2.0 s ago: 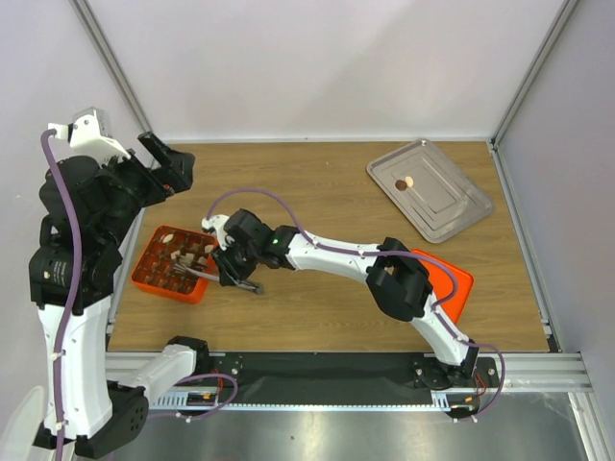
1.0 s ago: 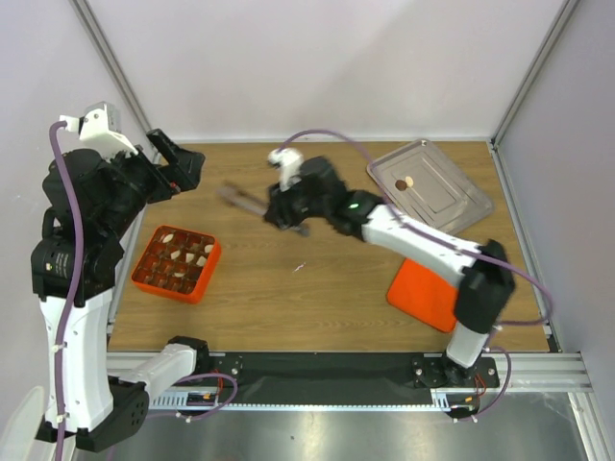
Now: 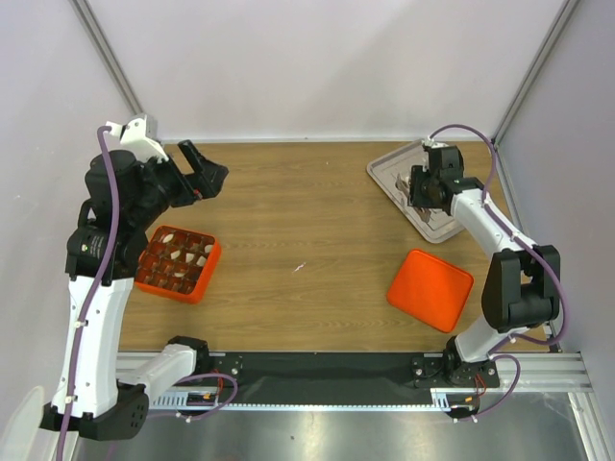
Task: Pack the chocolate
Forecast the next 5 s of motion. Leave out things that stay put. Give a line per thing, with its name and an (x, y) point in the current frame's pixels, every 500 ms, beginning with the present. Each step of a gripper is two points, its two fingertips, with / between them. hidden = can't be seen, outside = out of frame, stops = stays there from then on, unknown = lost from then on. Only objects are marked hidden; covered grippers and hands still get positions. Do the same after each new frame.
metal tongs: (412, 199) (412, 205) (410, 205) (413, 203) (411, 204) (412, 205) (413, 207) (410, 198) (295, 217) (216, 255) (200, 274)
round dark chocolate: (401, 184) (401, 184) (401, 184) (403, 184) (404, 184) (404, 185) (405, 186) (402, 174) (269, 189) (178, 231) (161, 254)
robot's left gripper: (191, 176)/(225, 168) (191, 175)/(225, 167) (190, 175)/(224, 167) (190, 175)/(224, 167) (189, 174)/(223, 166) (187, 170)/(221, 162) (187, 170)/(221, 161) (188, 162)/(222, 153) (182, 157)/(217, 147) (185, 169)/(219, 164) (197, 178)/(229, 175)
robot's right gripper: (410, 201)/(422, 202) (411, 209)/(423, 210) (406, 210)/(417, 211) (409, 204)/(420, 206) (409, 208)/(418, 210) (408, 211)/(418, 213) (409, 214)/(419, 216) (410, 210)/(418, 212) (313, 208)/(320, 207) (204, 272)/(211, 267) (204, 282)/(210, 277)

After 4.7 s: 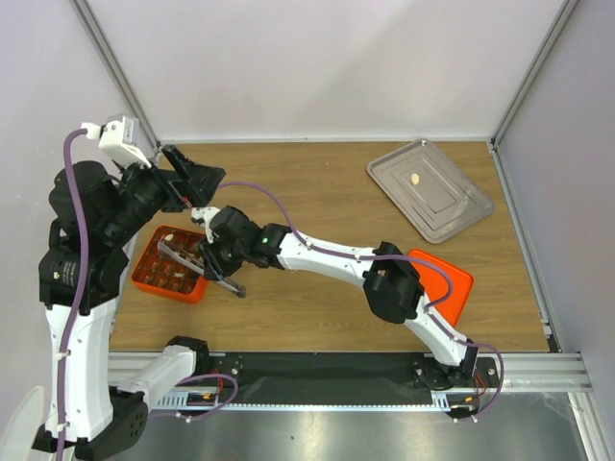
metal tongs: (201, 270) (200, 275) (203, 277) (212, 260) (267, 212) (376, 177) (421, 184) (423, 188) (422, 195) stops
round dark chocolate: (162, 248) (161, 256) (162, 264) (165, 268) stops
robot's left gripper: (189, 172)/(223, 168) (198, 178)/(230, 175) (198, 177)/(230, 174) (199, 177)/(231, 174) (197, 172)/(229, 168) (200, 183)/(232, 177) (204, 185)/(236, 178) stops
robot's right gripper: (207, 277)/(213, 272) (205, 284)/(211, 279) (205, 285)/(213, 279) (210, 272)/(217, 267) (245, 221)/(251, 217) (398, 177)/(407, 178) (418, 188)/(428, 189) (419, 193)/(431, 193) (420, 197)/(431, 198) stops

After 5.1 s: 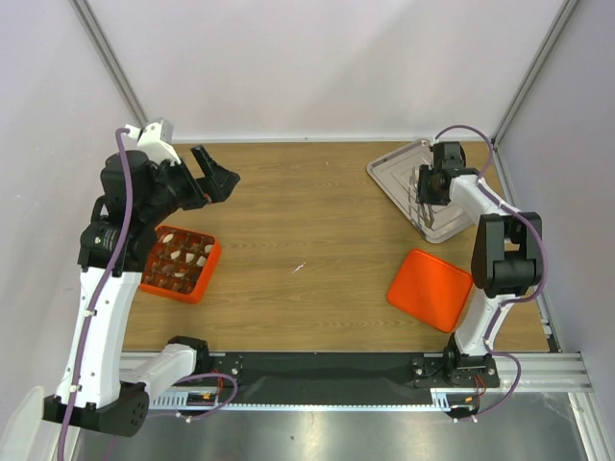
metal tongs: (424, 199) (423, 192) (319, 203) (209, 240) (188, 259) (188, 265) (188, 270) (188, 272) (193, 263) (198, 253) (259, 220)
oval white chocolate: (414, 179) (415, 168) (297, 178) (171, 219) (149, 241) (149, 249) (150, 257) (151, 261) (152, 263) stops
robot's left gripper: (205, 182)/(237, 175) (203, 176)/(235, 169) (198, 164)/(231, 156) (194, 167)/(226, 161) (195, 172)/(227, 169) stops
robot's right gripper: (420, 201)/(430, 202) (419, 199)/(428, 200) (357, 194)/(365, 194) (207, 240)/(213, 236) (188, 273)/(194, 269) (191, 278)/(196, 274) (194, 276)/(201, 271) (195, 278)/(202, 273) (195, 275)/(202, 270) (203, 267)/(209, 262) (241, 228)/(248, 225)

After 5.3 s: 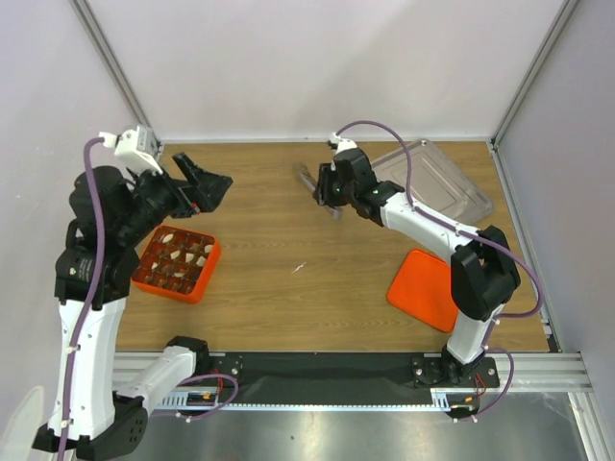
metal tongs: (320, 192) (339, 202) (342, 214) stops
orange lid: (430, 290) (430, 290) (430, 290) (430, 290) (430, 290) (430, 290) (430, 290) (425, 293) (380, 218) (328, 161) (320, 136)
robot's left gripper: (199, 182)/(230, 177) (200, 197)/(232, 189) (202, 199)/(233, 191) (202, 199)/(234, 191) (204, 200)/(235, 193) (207, 208)/(238, 202) (211, 208)/(241, 202) (215, 208)/(243, 200) (240, 198)/(261, 195) (281, 181)/(286, 179) (299, 154)/(292, 151)
robot's right gripper: (314, 196)/(323, 195) (337, 208)/(348, 208) (336, 222)/(351, 221) (333, 218)/(362, 217) (384, 211)/(397, 218) (401, 263)/(411, 270) (401, 265)/(403, 266) (401, 264)/(401, 264) (371, 193)/(371, 193) (330, 139)/(330, 139) (335, 116)/(335, 116)

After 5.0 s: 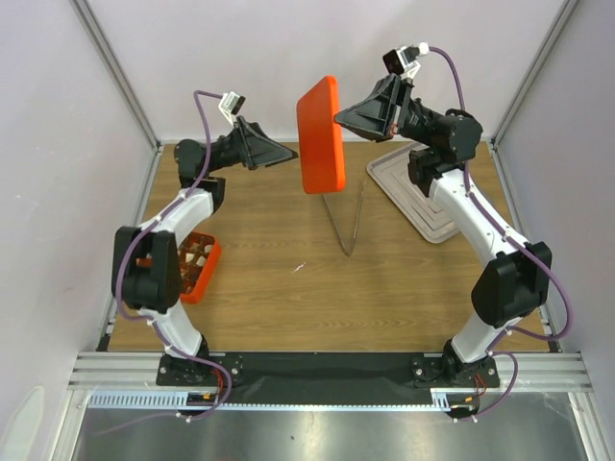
orange lid: (320, 135) (320, 143) (321, 162) (313, 173) (299, 164) (276, 172) (245, 186) (209, 212) (183, 249) stops
robot's left gripper: (298, 154)/(291, 152) (319, 152)/(309, 149) (303, 154)/(302, 154) (298, 161)/(298, 161) (280, 149)/(280, 149) (260, 165)/(260, 164) (215, 186)/(219, 174) (125, 226)/(137, 193) (110, 262)/(119, 227) (108, 267)/(117, 233) (108, 270)/(118, 239)
robot's right gripper: (334, 116)/(334, 116) (335, 120)/(335, 120) (352, 137)/(349, 145) (345, 160)/(344, 172) (330, 179)/(328, 186) (312, 177)/(310, 182) (278, 181)/(277, 183) (238, 200)/(238, 202) (210, 233)/(211, 234) stops

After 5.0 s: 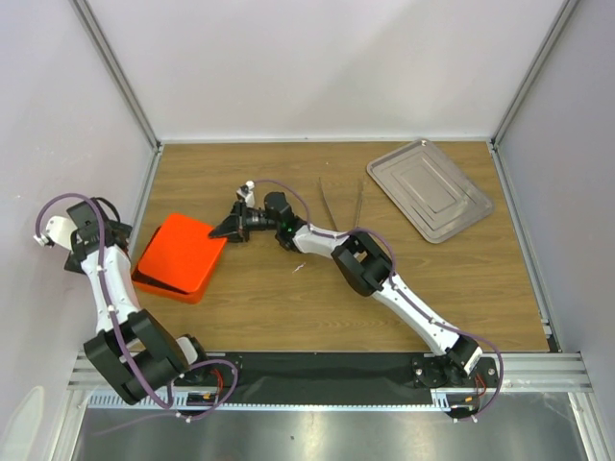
round dark chocolate: hidden (166, 267) (167, 265) (174, 261) (182, 258) hidden hidden hidden hidden hidden hidden
orange lid: (183, 253) (218, 220) (231, 210) (232, 209) (220, 208) (199, 235) (195, 242) (197, 244) stops
orange chocolate box: (176, 263) (176, 263) (178, 262) (188, 257) (200, 254) stops
robot's left gripper: (108, 270)/(118, 240) (121, 285)/(136, 258) (138, 289)/(150, 264) (155, 281)/(165, 260) (156, 266)/(171, 239) (130, 244)/(145, 217) (147, 255)/(162, 230) (149, 254)/(164, 231) (151, 258)/(166, 234) (153, 260)/(168, 237) (141, 240)/(157, 219)
robot's right gripper: (210, 237)/(211, 238) (259, 187)/(259, 189) (263, 196)/(263, 197) (264, 199)/(264, 200) (249, 196)/(249, 198) (221, 220)/(222, 222) (220, 229)/(221, 230) (223, 229)/(224, 230) (227, 222)/(230, 225) (236, 223)/(240, 226) (249, 209)/(255, 212)

